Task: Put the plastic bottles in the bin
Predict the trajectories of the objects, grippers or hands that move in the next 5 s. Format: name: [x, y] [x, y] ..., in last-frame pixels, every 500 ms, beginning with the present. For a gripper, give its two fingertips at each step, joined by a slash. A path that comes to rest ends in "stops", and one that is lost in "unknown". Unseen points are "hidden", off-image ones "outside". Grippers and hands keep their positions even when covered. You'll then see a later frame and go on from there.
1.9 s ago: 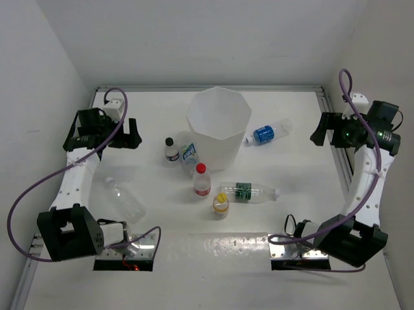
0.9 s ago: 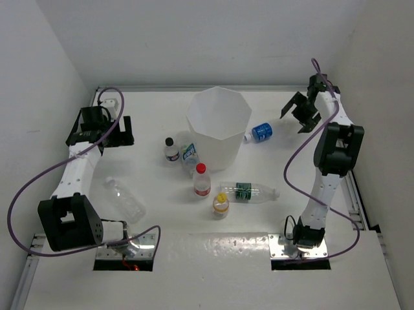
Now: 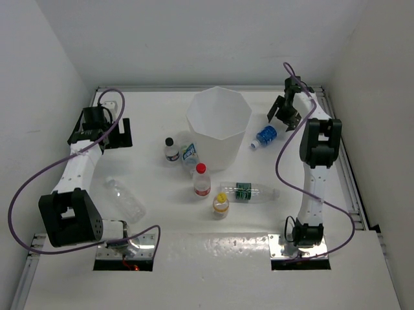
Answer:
clear bottle with blue label: [270, 132] [274, 126] [273, 87] [234, 89] [225, 124] [224, 131] [223, 140] hidden hidden [226, 127] [228, 127]
bottle with red cap: [202, 181] [202, 181] [202, 181] [202, 181] [202, 181] [202, 181] [202, 182] [206, 132] [210, 131] [212, 124] [211, 129]
robot's left gripper: [107, 143]/[130, 141] [116, 138]/[138, 140] [141, 132]/[154, 145] [156, 142]/[165, 161] [182, 154]/[187, 175] [200, 160]/[203, 179] [204, 167]/[205, 177] [200, 112]/[202, 127] [209, 81]/[214, 94] [195, 71]/[211, 93] [186, 71]/[204, 92]
robot's right gripper: [272, 122]/[286, 130] [275, 116]/[285, 121] [272, 63]/[285, 62] [216, 74]/[229, 67] [214, 85]/[238, 71] [253, 88]/[279, 79] [267, 143]/[289, 135] [266, 169]/[281, 153] [256, 184]/[262, 163] [251, 196]/[253, 176] [249, 197]/[250, 185]

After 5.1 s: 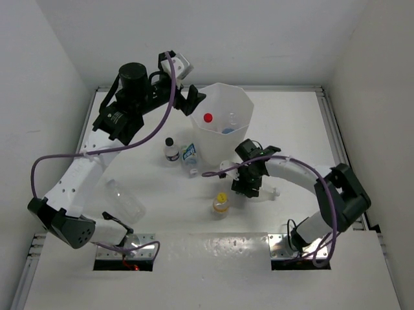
clear bottle with green label: [250, 191] [240, 125] [235, 72] [236, 83] [228, 124] [230, 132] [227, 136] stops
small bottle with black cap: [171, 151] [171, 151] [171, 151] [171, 151] [171, 151] [171, 152] [153, 94] [195, 84] [219, 120] [226, 126] [223, 128]
robot's left gripper: [185, 73]/[203, 93] [145, 81]/[169, 90] [143, 132]/[163, 142] [151, 141]/[168, 152] [159, 137]/[176, 148] [167, 140]/[172, 143] [134, 75]/[141, 80] [182, 68]/[187, 73] [194, 90]/[210, 103] [161, 87]/[181, 98] [143, 89]/[164, 98]
robot's right gripper: [249, 195]/[250, 183] [244, 144]/[251, 130] [224, 75]/[236, 66] [224, 88]/[243, 79] [222, 94]/[240, 84] [236, 135]/[252, 117] [241, 185]/[252, 165] [232, 193]/[241, 171] [221, 205]/[226, 182] [214, 200]/[218, 183] [214, 202]/[218, 183]

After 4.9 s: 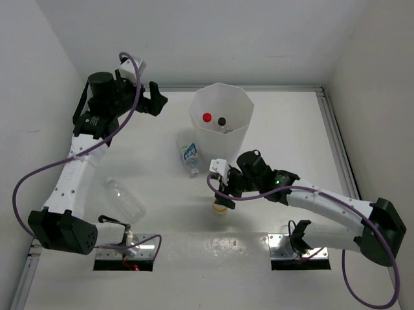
small bottle with yellow cap: [220, 205] [206, 181] [194, 143] [223, 83] [234, 112] [235, 123] stops
clear bottle with blue, green and white label: [188, 154] [188, 154] [188, 154] [188, 154] [188, 154] [172, 141] [166, 83] [211, 77] [221, 103] [224, 112] [224, 112]
robot's left gripper: [144, 89]/[165, 98] [136, 93]/[157, 101] [150, 118]/[171, 120] [167, 138]/[188, 136] [175, 142]/[194, 139] [163, 137]/[178, 133] [136, 34]/[154, 37] [218, 62]/[231, 74] [193, 56]/[213, 66] [98, 35]/[130, 48] [90, 69]/[121, 74]
robot's right gripper: [214, 201]/[218, 183] [217, 197]/[218, 191] [196, 140]/[198, 132] [225, 72]/[232, 65] [231, 90]/[248, 72] [234, 105]/[253, 88] [245, 160]/[261, 148] [244, 175]/[258, 165] [239, 173]/[251, 162] [170, 167]/[181, 156] [131, 198]/[146, 184]

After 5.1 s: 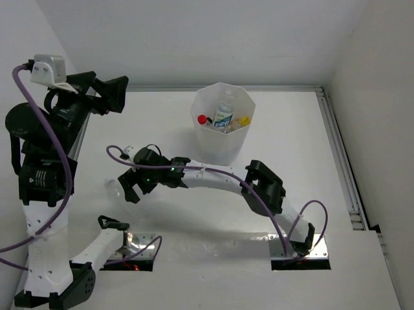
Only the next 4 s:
clear unlabelled bottle with white cap: [125, 200] [131, 198] [152, 188] [170, 127] [207, 103] [224, 104] [223, 103] [223, 118] [220, 119]
robot's left gripper: [93, 72]/[123, 76] [93, 74]/[123, 77] [93, 73]/[123, 76] [113, 76]/[139, 78] [117, 74]/[142, 77] [122, 78]/[146, 80] [124, 84]/[147, 86] [122, 84]/[145, 86] [126, 88]/[148, 90]
robot's right gripper: [127, 198]/[142, 183] [127, 209]/[140, 192] [161, 191]/[168, 183] [188, 141]/[195, 127] [234, 116]/[241, 102] [256, 105]/[255, 91] [247, 95]/[244, 79] [249, 83]/[246, 65] [288, 43]/[310, 23]

